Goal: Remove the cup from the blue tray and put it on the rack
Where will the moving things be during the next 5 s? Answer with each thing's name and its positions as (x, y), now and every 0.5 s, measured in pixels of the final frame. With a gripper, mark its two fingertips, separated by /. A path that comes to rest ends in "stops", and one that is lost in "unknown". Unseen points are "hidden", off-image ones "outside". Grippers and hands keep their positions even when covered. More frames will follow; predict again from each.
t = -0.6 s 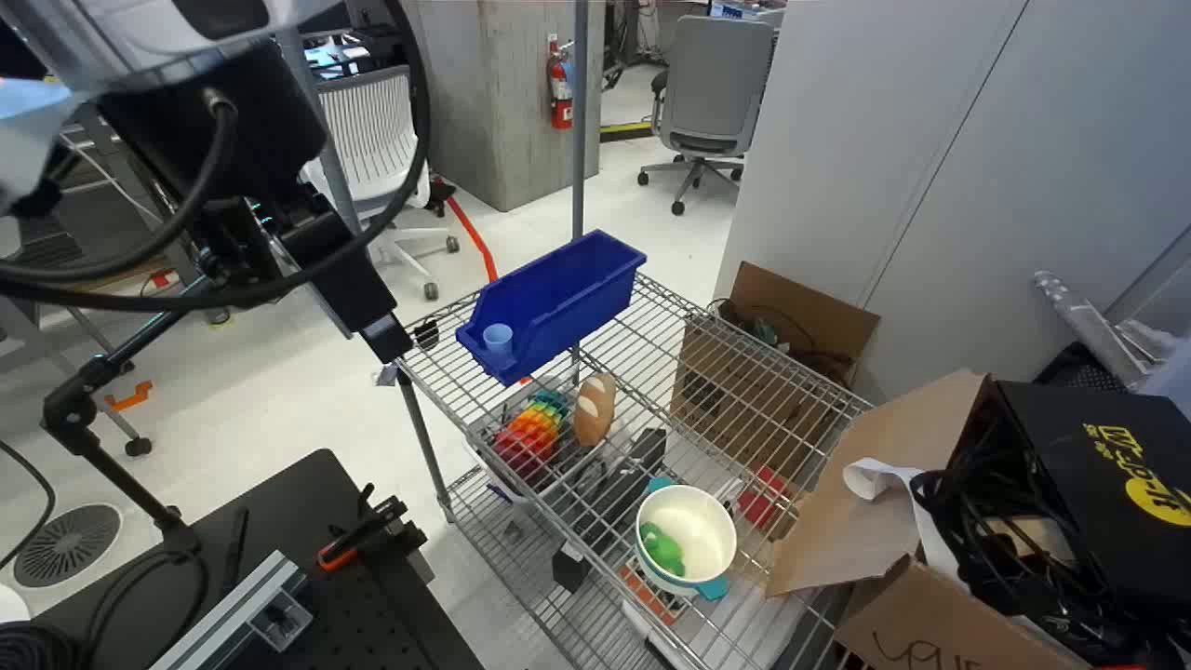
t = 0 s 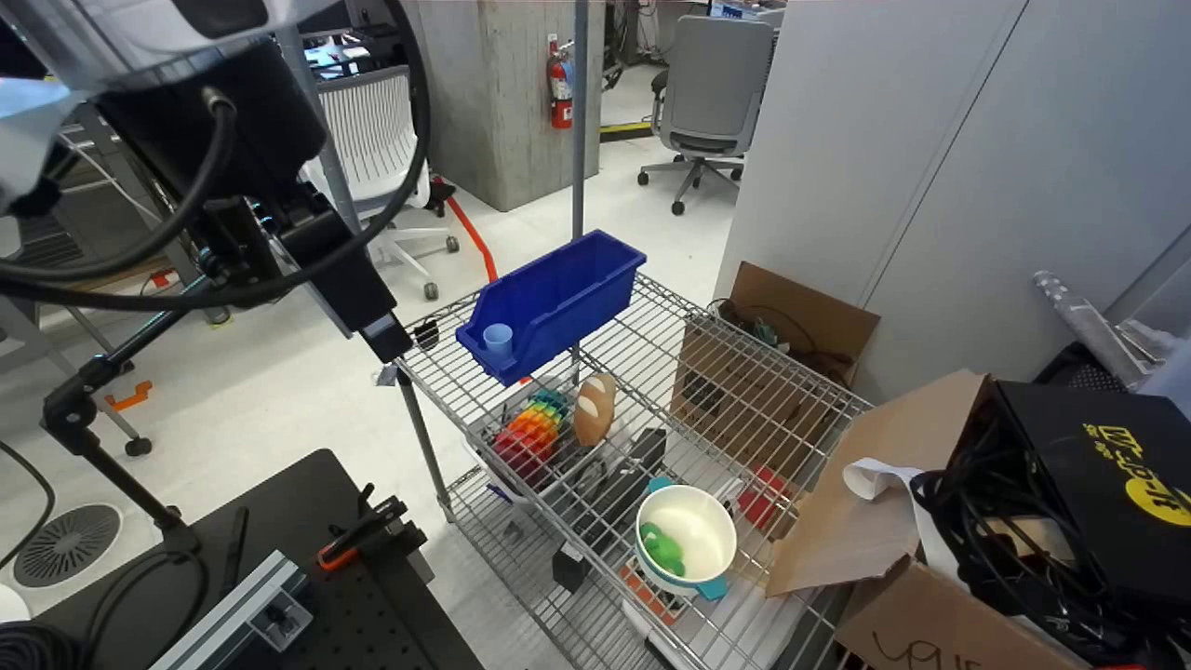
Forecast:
small light blue cup: (497, 342) (497, 342) (497, 342) (497, 342) (497, 342) (497, 342) (497, 342) (497, 342) (502, 338) (497, 328) (529, 276)
gripper: (400, 351)/(356, 297) (402, 357)/(358, 304) (460, 310)/(409, 272) (512, 295)/(465, 265) (498, 339)/(456, 312) (499, 344)/(459, 319) (511, 345)/(473, 322) (515, 350)/(482, 331) (512, 348)/(495, 340) (501, 339)/(485, 334) (514, 285)/(496, 281)

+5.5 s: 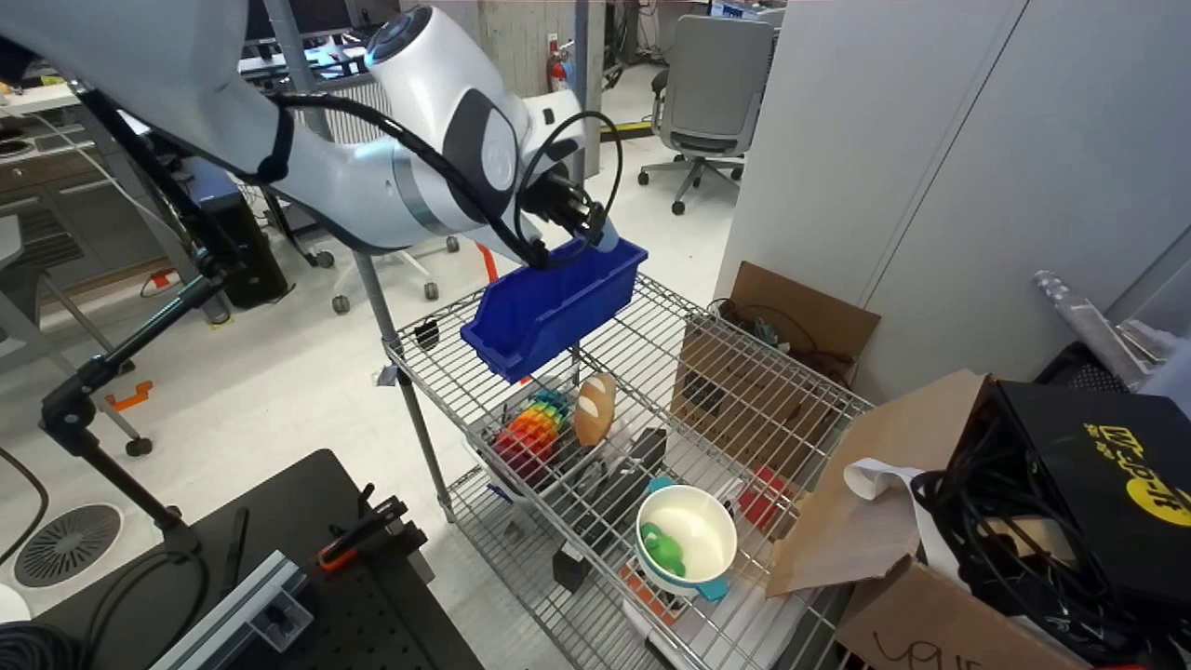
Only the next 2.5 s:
small light blue cup: (601, 233) (653, 280) (672, 316) (655, 369) (655, 392) (653, 396)
gripper: (598, 239)/(580, 232) (650, 280)/(635, 268) (671, 317)/(659, 303) (654, 373)/(645, 359) (653, 399)/(646, 384) (655, 400)/(642, 374)

